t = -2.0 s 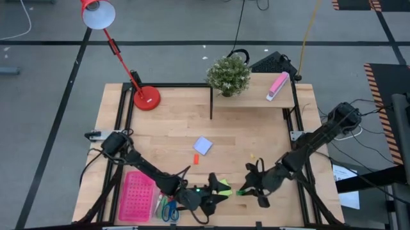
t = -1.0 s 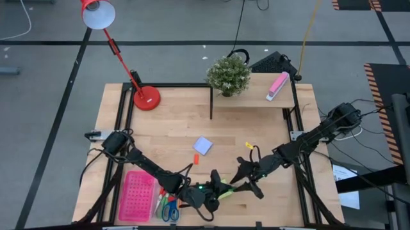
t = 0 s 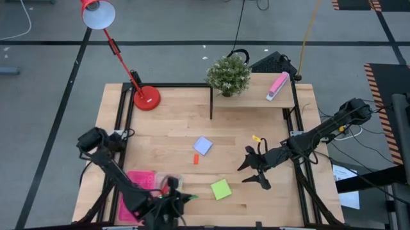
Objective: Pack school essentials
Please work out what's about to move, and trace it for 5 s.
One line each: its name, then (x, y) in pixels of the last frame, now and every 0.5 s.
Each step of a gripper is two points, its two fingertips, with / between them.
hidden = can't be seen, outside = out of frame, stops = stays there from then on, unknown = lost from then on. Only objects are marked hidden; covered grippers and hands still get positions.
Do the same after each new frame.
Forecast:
robot's left gripper: (193, 196)/(193, 197) (172, 192)/(172, 193) (170, 190)/(170, 192) (172, 193)/(173, 200) (170, 197)/(171, 201) (164, 199)/(165, 199) (178, 180)/(178, 181) (176, 172)/(176, 173) stops
robot's right gripper: (241, 181)/(237, 171) (237, 173)/(233, 162) (236, 171)/(233, 160) (236, 171)/(233, 160) (228, 168)/(226, 158) (220, 169)/(218, 158) (207, 174)/(203, 164) (197, 166)/(190, 158) (198, 165)/(191, 159) (201, 161)/(196, 157) (201, 164)/(197, 159)

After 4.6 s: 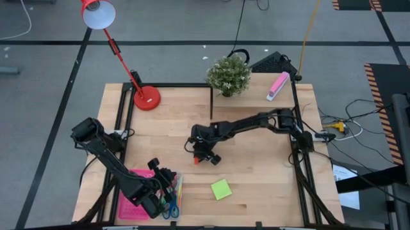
orange eraser: (196, 159) (198, 161) (196, 161) (197, 159) (202, 161) (209, 164) (213, 167) (212, 168) (212, 169) hidden hidden
robot's left gripper: (176, 173)/(176, 173) (176, 173)/(177, 174) (176, 173)/(177, 174) (179, 172)/(180, 173) (188, 171)/(190, 177) (202, 167)/(205, 175) (210, 162)/(213, 169) (213, 168)/(213, 169) (207, 172)/(207, 172) (177, 198)/(177, 199) (166, 204)/(166, 205)
robot's right gripper: (200, 162)/(196, 158) (202, 164)/(197, 158) (201, 163)/(195, 158) (197, 158)/(196, 158) (203, 161)/(203, 160) (210, 165)/(210, 164) (213, 169)/(213, 168) (213, 170)/(212, 168) (220, 172)/(217, 164) (234, 168)/(230, 158) (236, 167)/(231, 158)

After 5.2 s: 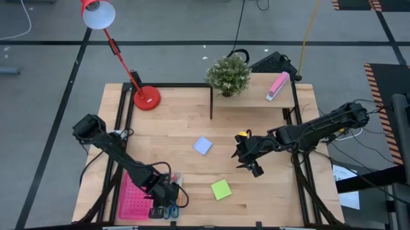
robot's left gripper: (166, 203)/(166, 205) (172, 190)/(171, 198) (174, 196)/(174, 200) (176, 198)/(176, 199) (170, 202)/(170, 202) (169, 195)/(169, 195) (168, 191)/(168, 191) (183, 174)/(183, 174) (192, 154)/(192, 154) (201, 146)/(201, 147) (199, 148)/(199, 148)
robot's right gripper: (236, 167)/(231, 158) (236, 167)/(231, 158) (236, 167)/(231, 158) (236, 167)/(231, 158) (236, 167)/(231, 158) (236, 167)/(231, 158) (235, 167)/(231, 158) (225, 161)/(222, 151) (216, 150)/(213, 142) (210, 148)/(208, 141) (210, 148)/(209, 145)

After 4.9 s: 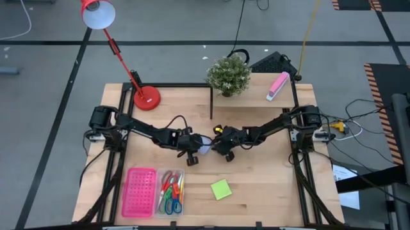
lavender sticky note pad: (203, 146) (204, 144) (207, 144) (206, 142) (206, 141) (203, 148) (195, 164) hidden hidden (171, 178) (172, 178)
robot's left gripper: (199, 148)/(199, 148) (200, 149)/(200, 149) (207, 149)/(207, 151) (204, 143)/(206, 154) (203, 142)/(204, 148) (202, 148)/(203, 148) (193, 163)/(193, 163) (179, 181)/(179, 181) (163, 180)/(163, 180) (168, 183)/(171, 187) (173, 182)/(176, 187)
robot's right gripper: (211, 148)/(209, 144) (210, 146)/(210, 146) (211, 144)/(211, 144) (212, 143)/(212, 143) (211, 143)/(211, 143) (213, 145)/(212, 141) (225, 149)/(222, 141) (231, 151)/(229, 143) stops

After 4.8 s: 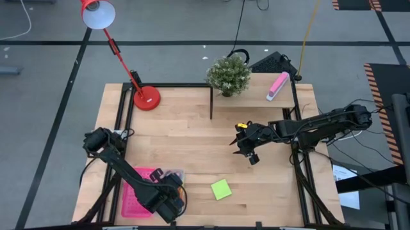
robot's left gripper: (173, 183)/(176, 188) (174, 183)/(178, 190) (168, 180)/(176, 190) (170, 179)/(179, 192) (171, 180)/(176, 194) (166, 180)/(173, 193) (170, 182)/(177, 196) (171, 181)/(177, 195) (171, 181)/(177, 195) (171, 186)/(174, 192) (170, 193)/(171, 193)
robot's right gripper: (232, 152)/(229, 145) (232, 152)/(229, 145) (232, 152)/(229, 145) (215, 156)/(213, 149) (192, 166)/(192, 164) (184, 173)/(184, 173) (176, 177)/(176, 177) (176, 178)/(176, 178) (175, 178)/(175, 178) (190, 174)/(190, 174) (226, 184)/(226, 184)

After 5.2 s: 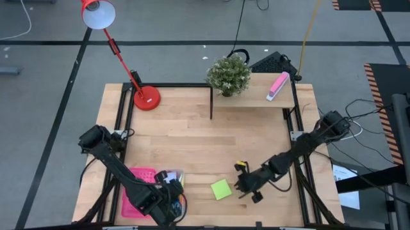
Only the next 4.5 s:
lime green sticky note pad: (221, 189) (221, 189) (221, 189) (222, 189) (223, 189) (224, 188) (224, 187) (228, 180) stops
robot's left gripper: (178, 191)/(179, 192) (210, 197)/(210, 200) (217, 190)/(214, 199) (218, 188)/(215, 195) (220, 189)/(217, 193) (221, 187)/(219, 191) (221, 188)/(219, 190) (223, 182)/(223, 183) (225, 177)/(225, 178) (224, 179)/(224, 179)
robot's right gripper: (234, 189)/(233, 187) (234, 189)/(231, 184) (234, 189)/(231, 184) (235, 193)/(232, 187) (234, 192)/(232, 186) (234, 196)/(231, 190) (232, 193)/(230, 188) (239, 181)/(237, 174) (238, 183)/(235, 171) (233, 184)/(231, 173)

